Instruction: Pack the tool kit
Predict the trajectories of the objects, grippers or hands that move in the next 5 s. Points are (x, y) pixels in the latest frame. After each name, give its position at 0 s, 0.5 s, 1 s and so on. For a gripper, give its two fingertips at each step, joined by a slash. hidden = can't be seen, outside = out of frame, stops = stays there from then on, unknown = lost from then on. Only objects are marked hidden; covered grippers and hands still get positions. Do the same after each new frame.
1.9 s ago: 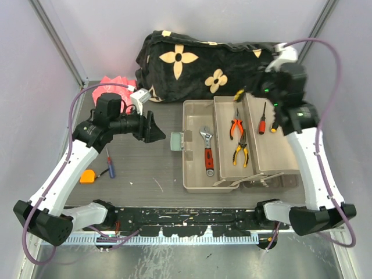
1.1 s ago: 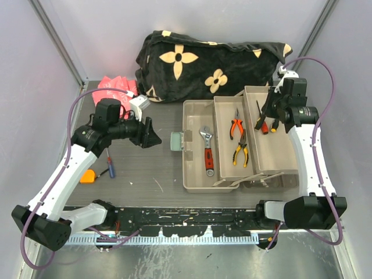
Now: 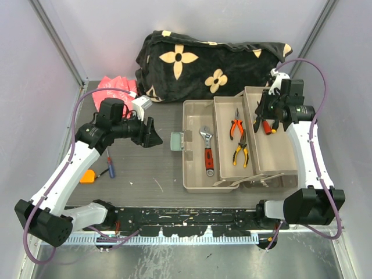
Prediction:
blue-handled screwdriver: (110, 163) (110, 163) (110, 163) (110, 163) (111, 163) (113, 165) (114, 164) (127, 131) (159, 116) (162, 116) (168, 119)
robot's left gripper: (154, 136)/(162, 140) (154, 135)/(162, 140) (113, 147)/(124, 146) (97, 156)/(108, 156) (105, 160)/(114, 159) (112, 163)/(116, 162) (113, 164)/(114, 163) (125, 127)/(126, 127) (159, 112)/(160, 112) (164, 118)/(164, 118) (164, 120)/(165, 121)
robot's right gripper: (256, 112)/(259, 112) (251, 113)/(264, 114) (258, 106)/(280, 106) (257, 105)/(280, 104) (256, 107)/(278, 106) (255, 108)/(277, 107) (254, 107)/(276, 107) (233, 110)/(248, 108) (183, 128)/(195, 120) (163, 138)/(176, 128) (163, 132)/(166, 129)

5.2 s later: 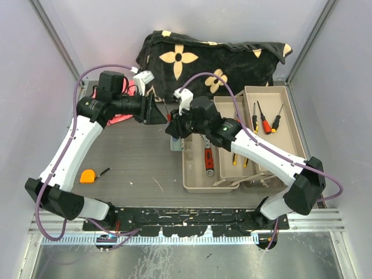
blue-handled screwdriver: (170, 121) hidden hidden (284, 129) (281, 131) stops
robot's left gripper: (162, 118)/(167, 120) (144, 111)/(151, 112) (137, 117)/(144, 118) (136, 122)/(142, 124) (133, 126)/(140, 127) (98, 147)/(108, 143) (86, 173)/(93, 166) (81, 177)/(89, 166) (80, 166)/(92, 160) (78, 174)/(92, 173) (80, 180)/(93, 180)
robot's right gripper: (166, 131)/(170, 128) (239, 96)/(246, 96) (278, 117)/(285, 118) (281, 132)/(287, 133) (273, 131)/(291, 133) (268, 110)/(290, 110) (262, 106)/(283, 105) (261, 106)/(282, 106) (259, 110)/(280, 110) stops

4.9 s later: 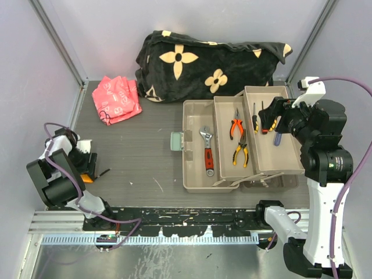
orange tape measure: (87, 176) (87, 176) (83, 141) (160, 103) (196, 119) (209, 135) (210, 144) (209, 146) (208, 143) (230, 129) (260, 124)
robot's left gripper: (79, 180)/(93, 180) (81, 180)/(93, 180) (80, 148)/(92, 146) (156, 108)/(165, 111) (199, 120)/(208, 124) (205, 136)/(212, 147) (205, 141)/(210, 154) (203, 142)/(209, 155) (201, 135)/(207, 148) (167, 107)/(178, 115) (156, 112)/(172, 122)
robot's right gripper: (261, 111)/(282, 111) (261, 112)/(282, 111) (260, 115)/(281, 114) (261, 120)/(282, 119) (250, 128)/(269, 128) (234, 112)/(246, 113) (210, 133)/(221, 131) (206, 141)/(211, 140) (207, 136)/(210, 136) (235, 114)/(240, 113) (261, 116)/(267, 116)

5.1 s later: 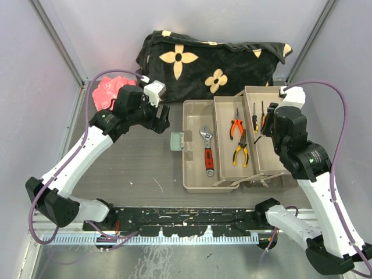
black and yellow screwdriver: (255, 118) (255, 118) (255, 118) (255, 118) (255, 118) (255, 118) (251, 119) (239, 122) (221, 126) (212, 127) (212, 126)
blue-handled screwdriver: hidden hidden hidden hidden hidden (287, 137) (283, 137) (272, 140) (254, 144) (244, 146) (244, 145)
orange tape measure: (269, 122) (271, 135) (266, 142) (264, 145) (264, 146) (264, 146) (260, 147) (247, 151) (227, 155) (216, 157) (216, 156)
beige cantilever toolbox: (243, 141) (243, 141) (243, 141) (243, 141) (243, 141) (243, 141) (237, 143) (223, 145) (204, 148) (194, 149) (194, 148)
red-handled screwdriver: (263, 118) (263, 118) (263, 118) (263, 118) (263, 118) (263, 118) (259, 119) (248, 122) (231, 126) (221, 127) (222, 126)
black and yellow screwdriver: hidden (276, 117) (276, 117) (276, 117) (276, 117) (276, 117) (272, 119) (260, 123) (243, 127) (234, 129) (234, 128)
orange-handled pliers: (237, 124) (237, 124) (237, 124) (237, 124) (237, 124) (237, 124) (232, 126) (221, 128) (205, 131) (196, 131) (196, 131)
yellow-handled pliers: (241, 149) (241, 149) (241, 149) (241, 149) (241, 149) (241, 149) (236, 151) (223, 153) (205, 156) (195, 158) (195, 157)
red-handled adjustable wrench: (208, 151) (208, 151) (208, 151) (208, 151) (208, 151) (208, 151) (203, 152) (192, 153) (177, 155) (169, 155) (169, 155)
robot's left gripper: (153, 115)/(169, 124) (149, 118)/(165, 126) (148, 119)/(164, 126) (149, 122)/(165, 128) (165, 113)/(179, 115) (177, 116)/(190, 119) (183, 127)/(185, 127) (170, 129)/(172, 130) (152, 130)/(154, 130) (145, 130)/(149, 130) (144, 130)/(150, 131)
robot's right gripper: (268, 117)/(274, 118) (275, 133)/(281, 134) (262, 137)/(267, 138) (261, 134)/(281, 138) (276, 126)/(299, 131) (273, 130)/(296, 135) (276, 131)/(300, 137) (276, 133)/(299, 139) (275, 136)/(298, 141) (264, 138)/(285, 143) (249, 131)/(267, 134)

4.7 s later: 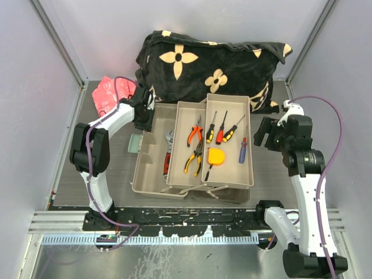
blue-handled screwdriver: (244, 146) (244, 144) (244, 140) (246, 138) (246, 137) stops
orange tape measure: (216, 157) (217, 155) (218, 151) (221, 151) (221, 150) stops
beige cantilever toolbox: (194, 149) (194, 148) (196, 146) (199, 144) stops
red-handled screwdriver: (221, 127) (222, 126) (222, 122) stops
black and yellow screwdriver: (234, 129) (234, 127) (234, 123) stops
yellow-handled pliers: (195, 158) (195, 156) (197, 154) (199, 153) stops
robot's left gripper: (145, 130)/(150, 130) (145, 130)/(150, 131) (146, 131)/(150, 131) (144, 128)/(155, 129) (143, 117)/(156, 118) (138, 111)/(152, 111) (136, 120)/(151, 121) (137, 125)/(151, 125) stops
robot's right gripper: (256, 136)/(275, 139) (246, 128)/(261, 130) (248, 122)/(249, 122) (243, 114)/(254, 117) (257, 104)/(276, 108) (268, 129)/(287, 136) (259, 150)/(271, 159) (253, 152)/(264, 160) (251, 151)/(260, 158) (242, 157)/(249, 162) (246, 158)/(247, 159)

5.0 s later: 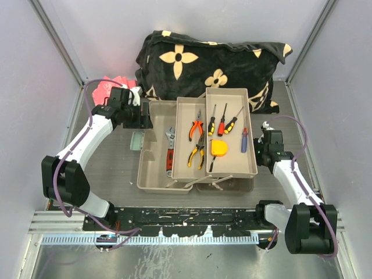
black and yellow screwdriver: (212, 120) (212, 117) (206, 116) (196, 113) (180, 111) (178, 111) hidden (148, 119) (145, 121) (146, 121) (149, 119)
blue-handled screwdriver: (245, 135) (243, 134) (238, 133) (229, 128) (213, 123) hidden hidden hidden hidden hidden hidden
orange tape measure: (219, 148) (216, 145) (210, 144) (202, 141) (187, 138) (180, 138) (174, 138) (159, 145) (152, 149) (153, 148) (158, 146)
beige cantilever toolbox: (197, 142) (201, 141) (201, 140) (200, 137) (196, 133) (190, 130) (184, 128) (170, 136) (164, 140) (165, 140) (169, 136)
red-handled screwdriver: (223, 120) (223, 117) (217, 116) (207, 113) (191, 111) hidden hidden (158, 116) (153, 119) (154, 118) (158, 116)
black and yellow screwdriver: (234, 120) (234, 119) (229, 117) (218, 113) (202, 110) hidden hidden hidden (166, 117) (166, 117) hidden
robot's left gripper: (139, 126)/(152, 126) (137, 126)/(150, 126) (135, 127)/(148, 126) (132, 130)/(145, 128) (131, 134)/(143, 131) (132, 134)/(144, 131) (127, 133)/(138, 128) (114, 123)/(125, 117) (85, 129)/(96, 120) (88, 138)/(98, 130) (110, 141)/(118, 136)
robot's right gripper: (246, 158)/(247, 159) (255, 155)/(256, 155) (256, 150)/(258, 151) (255, 140)/(257, 140) (240, 125)/(242, 124) (225, 117)/(226, 116) (211, 112)/(213, 111) (204, 119)/(207, 118) (202, 124)/(204, 123) (202, 124)/(204, 123) (201, 120)/(203, 119)

